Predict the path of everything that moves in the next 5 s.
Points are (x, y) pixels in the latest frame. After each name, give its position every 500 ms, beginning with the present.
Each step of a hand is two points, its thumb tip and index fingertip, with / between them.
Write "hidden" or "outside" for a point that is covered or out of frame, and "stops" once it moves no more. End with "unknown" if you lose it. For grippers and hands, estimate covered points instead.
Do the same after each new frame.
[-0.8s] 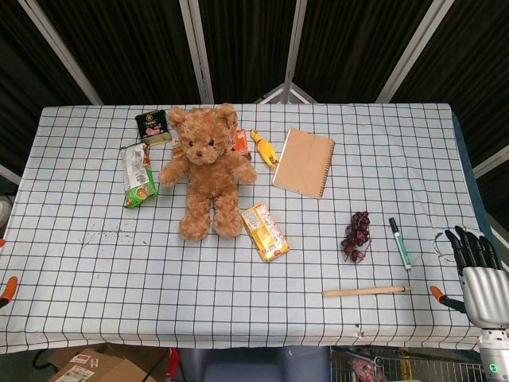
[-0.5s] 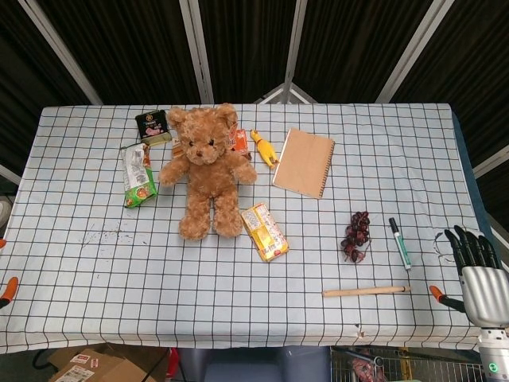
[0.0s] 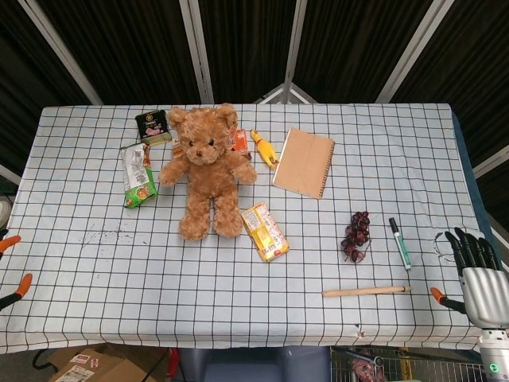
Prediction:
left robot hand: (29, 275)/(20, 238) (89, 239)/(82, 201) (133, 209)/(124, 172) (161, 186)/(148, 152) (176, 182)/(163, 151) (183, 180)/(172, 152) (182, 177)/(176, 156) (181, 174)/(178, 161) (179, 174)/(177, 161) (178, 174)/(175, 162) (182, 174)/(179, 162)
right robot hand: (433, 289)/(446, 232) (442, 286)/(460, 230) (448, 285)/(467, 230) stops

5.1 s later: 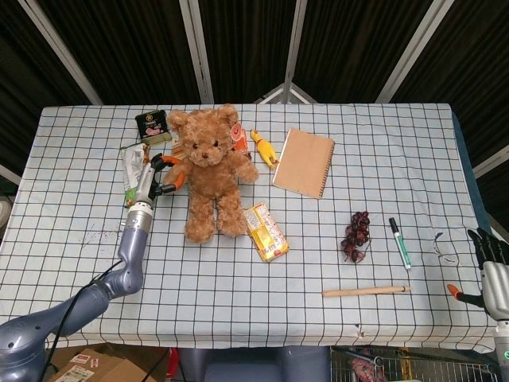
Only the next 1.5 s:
left robot hand: (183, 174)/(180, 162) (181, 174)/(179, 157) (151, 189)/(144, 160) (68, 224)/(55, 189)

